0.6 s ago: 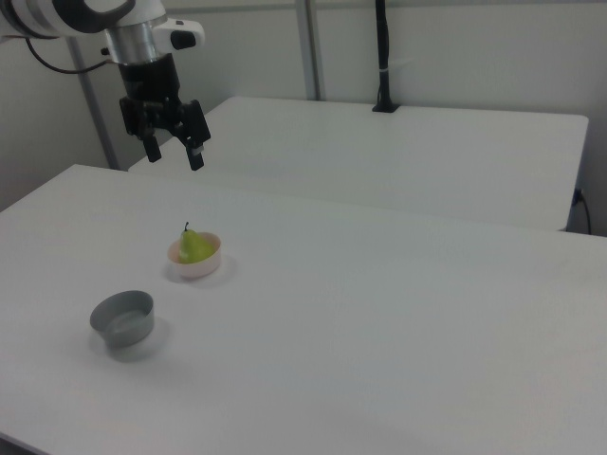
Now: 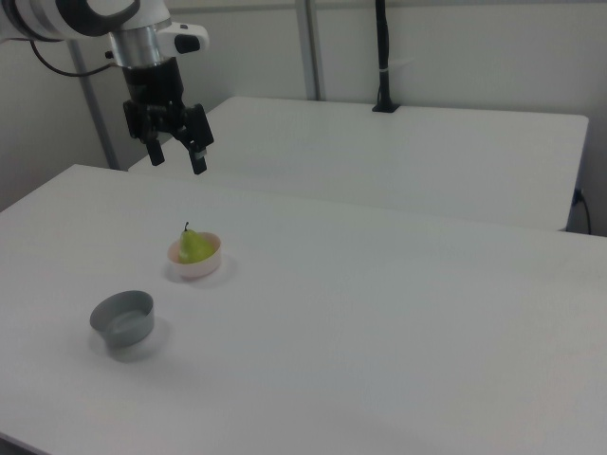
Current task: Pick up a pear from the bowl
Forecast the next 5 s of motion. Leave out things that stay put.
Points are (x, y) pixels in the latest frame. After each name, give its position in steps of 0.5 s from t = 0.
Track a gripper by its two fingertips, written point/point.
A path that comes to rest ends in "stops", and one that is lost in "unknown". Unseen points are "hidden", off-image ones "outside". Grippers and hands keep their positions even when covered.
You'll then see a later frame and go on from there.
gripper: (200, 172)/(162, 164) (202, 172)/(164, 164) (201, 170)/(161, 164) (209, 165)/(166, 162) (208, 184)/(166, 180) (196, 203)/(159, 198) (199, 225)/(164, 220) (203, 238)/(172, 231) (206, 243)/(176, 235) (207, 248)/(179, 242) (207, 252)/(180, 245)

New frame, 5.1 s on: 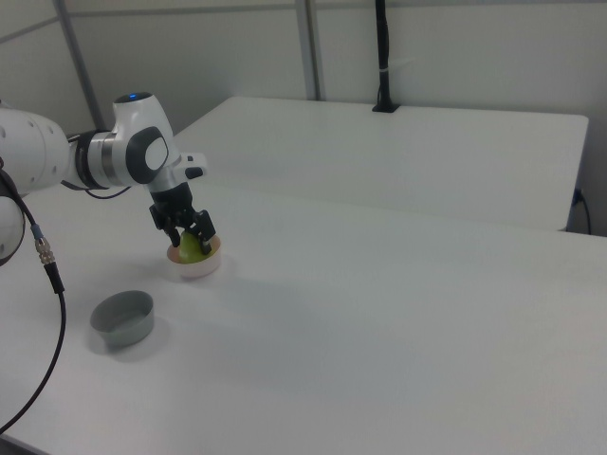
green pear: (195, 248) (195, 248) (193, 245) (184, 212) (187, 191) (229, 208) (265, 226) (274, 242) (283, 258) stops
gripper: (207, 253)/(180, 246) (209, 256)/(181, 250) (207, 256)/(183, 250) (202, 225)/(177, 219) (194, 193)/(168, 188) (252, 205)/(223, 202) (282, 231)/(251, 228) (291, 257)/(261, 254) (300, 265)/(270, 261) (302, 258)/(266, 254) (273, 214)/(236, 212)

